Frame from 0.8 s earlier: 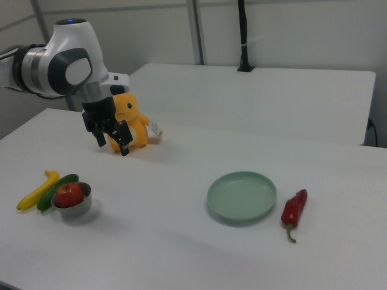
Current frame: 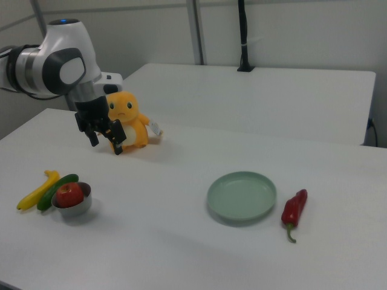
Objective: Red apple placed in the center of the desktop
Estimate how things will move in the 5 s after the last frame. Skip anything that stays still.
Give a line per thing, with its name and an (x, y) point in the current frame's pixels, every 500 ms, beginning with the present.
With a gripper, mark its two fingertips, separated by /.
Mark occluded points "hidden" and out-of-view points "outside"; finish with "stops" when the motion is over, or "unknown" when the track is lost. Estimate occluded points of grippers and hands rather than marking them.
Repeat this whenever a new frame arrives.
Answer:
red apple: (70, 196) (70, 196) (70, 196) (70, 196) (70, 195) (71, 190) (71, 184) (76, 177) (100, 163) (132, 168) (140, 175)
gripper: (119, 153)/(97, 146) (97, 158)/(74, 152) (73, 173)/(48, 170) (72, 187)/(46, 187) (78, 191)/(52, 192) (77, 194)/(58, 195) (77, 193)/(59, 194) (78, 172)/(60, 174) (104, 161)/(87, 161) (138, 166)/(122, 165) (147, 178)/(131, 176)

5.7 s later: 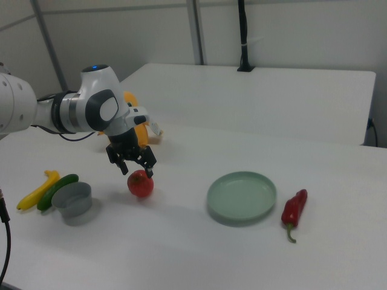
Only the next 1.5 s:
gripper: (150, 177)/(127, 174) (148, 169)/(126, 166) (134, 144)/(112, 141) (124, 138)/(103, 131)

